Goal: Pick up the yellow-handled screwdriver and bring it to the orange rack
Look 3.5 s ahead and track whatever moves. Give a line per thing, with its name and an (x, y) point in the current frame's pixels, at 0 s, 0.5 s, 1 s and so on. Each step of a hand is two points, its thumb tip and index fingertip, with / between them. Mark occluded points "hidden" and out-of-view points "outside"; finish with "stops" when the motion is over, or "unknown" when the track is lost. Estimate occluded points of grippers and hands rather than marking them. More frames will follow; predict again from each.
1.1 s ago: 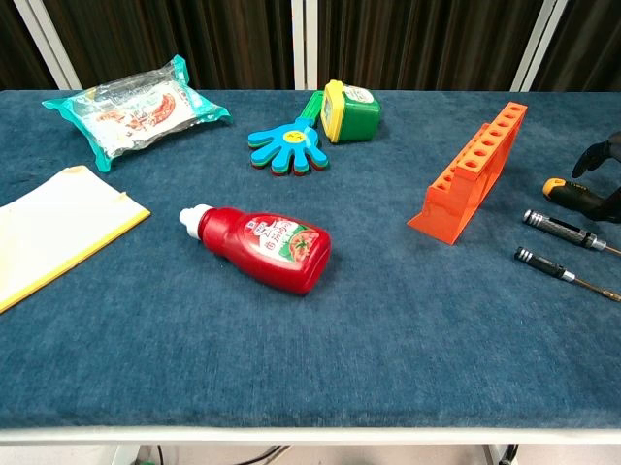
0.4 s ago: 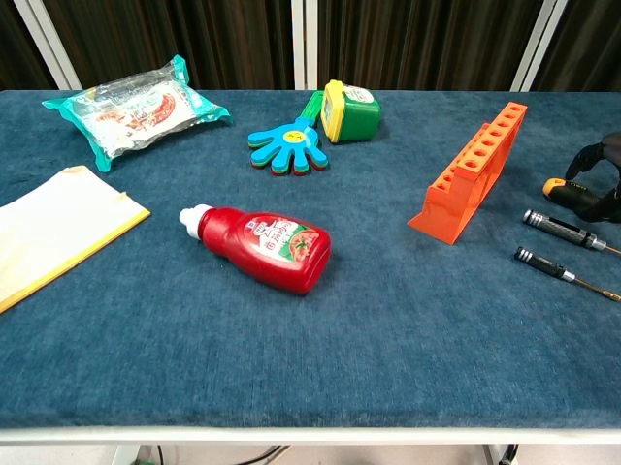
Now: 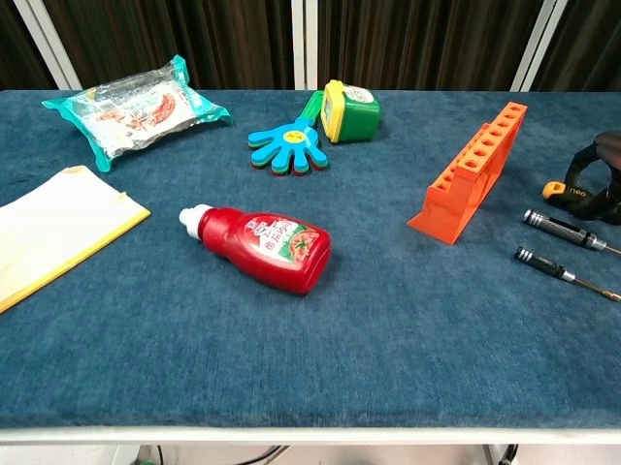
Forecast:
yellow and black screwdriver: (580, 201) (584, 178) (591, 67) (581, 34) (564, 28) (557, 42) (544, 58) (517, 91)
black hand: (577, 213)/(568, 187) (586, 193)/(576, 162) outside outside outside outside (565, 40)/(562, 23) (569, 57)/(587, 41)

